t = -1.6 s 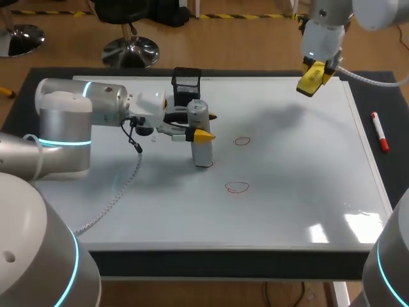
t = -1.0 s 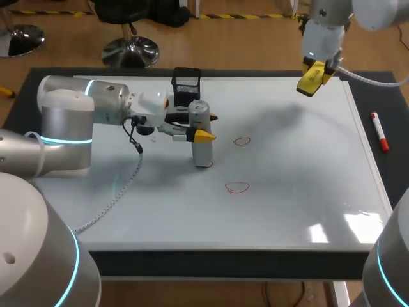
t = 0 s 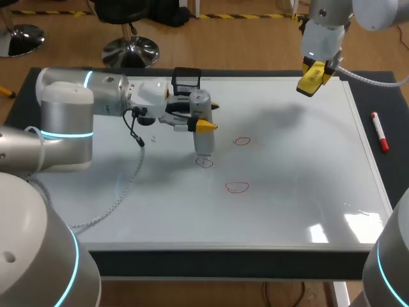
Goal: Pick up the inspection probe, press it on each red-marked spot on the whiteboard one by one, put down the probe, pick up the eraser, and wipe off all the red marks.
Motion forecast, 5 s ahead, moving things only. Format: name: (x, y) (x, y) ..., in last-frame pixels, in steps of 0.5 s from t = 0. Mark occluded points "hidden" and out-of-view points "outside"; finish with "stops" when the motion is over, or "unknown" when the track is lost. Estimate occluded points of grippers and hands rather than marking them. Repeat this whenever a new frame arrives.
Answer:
gray cylindrical inspection probe: (202, 122) (175, 103) (150, 86) (135, 82) stops
yellow whiteboard eraser: (314, 77) (314, 77) (314, 77) (314, 77) (314, 77) (302, 81) (287, 85) (262, 102) (235, 118) (217, 133) (201, 147)
robot's left gripper: (213, 114) (188, 92) (159, 76) (142, 72) stops
robot's right gripper: (316, 77) (317, 77) (316, 77) (316, 77) (316, 77) (316, 77) (292, 83) (264, 102) (238, 114) (212, 128) (197, 145)

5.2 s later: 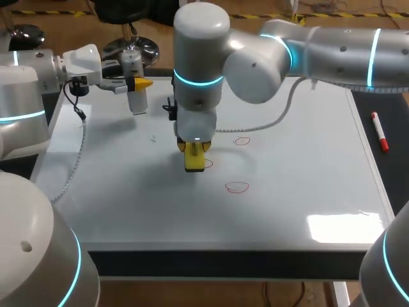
yellow whiteboard eraser: (194, 153) (193, 156) (192, 159) (193, 160) (200, 158) (212, 155) (219, 153) (222, 147) (222, 138) (215, 132) (207, 147)
robot's right gripper: (194, 148) (192, 152) (192, 156) (192, 157) (199, 157) (214, 152) (221, 151) (224, 149) (223, 137) (216, 128) (203, 144)

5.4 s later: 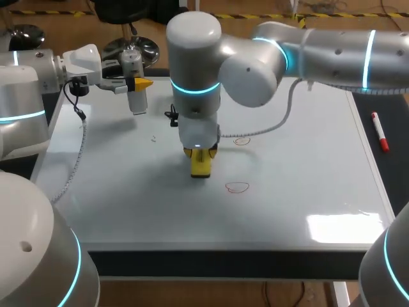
yellow whiteboard eraser: (201, 159) (200, 164) (205, 164) (210, 164) (216, 164) (226, 148) (238, 129) (263, 119) (285, 109) (308, 97) (322, 90)
robot's right gripper: (202, 154) (201, 159) (206, 161) (211, 162) (218, 161) (222, 137) (238, 126) (264, 115) (286, 107) (310, 93) (322, 87)

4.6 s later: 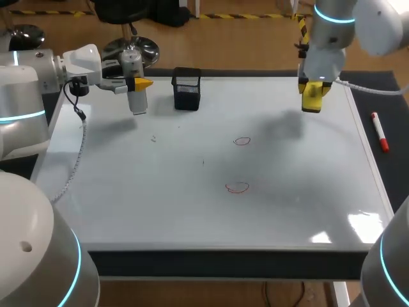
gray cylindrical inspection probe: (134, 82) (134, 82) (134, 82) (133, 82) (134, 81) (151, 75) (173, 74) (195, 76) (215, 81) (228, 91) (239, 102)
yellow whiteboard eraser: (313, 94) (324, 89) (327, 83) (325, 82) stops
robot's left gripper: (143, 72) (143, 72) (143, 72) (143, 72) (142, 72) (161, 66) (184, 66) (205, 67) (225, 74) (240, 84) (250, 95)
robot's right gripper: (313, 91) (324, 87) (326, 82) (323, 80) stops

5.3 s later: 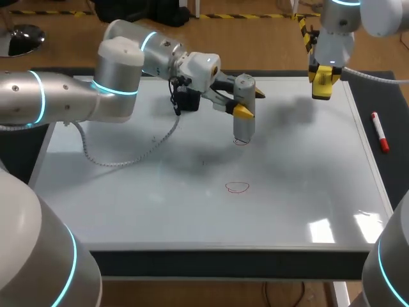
gray cylindrical inspection probe: (244, 108) (248, 115) (247, 115) (247, 114) (247, 114) (247, 114) (247, 114) (247, 111) (248, 105) (241, 91) (217, 75)
robot's left gripper: (255, 102) (260, 109) (258, 110) (258, 109) (257, 109) (257, 109) (258, 109) (258, 109) (259, 104) (256, 85) (231, 66)

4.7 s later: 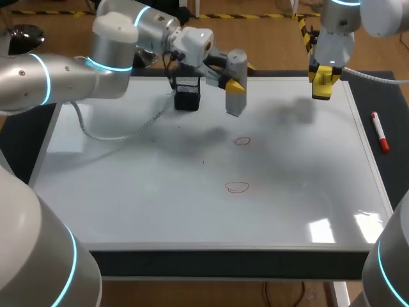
gray cylindrical inspection probe: (236, 82) (204, 71) (171, 59) (142, 60) (131, 70) (130, 80) stops
yellow whiteboard eraser: (323, 81) (323, 81) (323, 81) (323, 81) (323, 81) (322, 82) (316, 84) (309, 86) (298, 90) (268, 98) (251, 111)
robot's left gripper: (248, 78) (217, 60) (182, 50) (150, 52) (140, 61) (138, 71) stops
robot's right gripper: (323, 80) (323, 80) (323, 80) (323, 80) (323, 80) (323, 80) (323, 80) (323, 80) (298, 88) (267, 97) (248, 107)

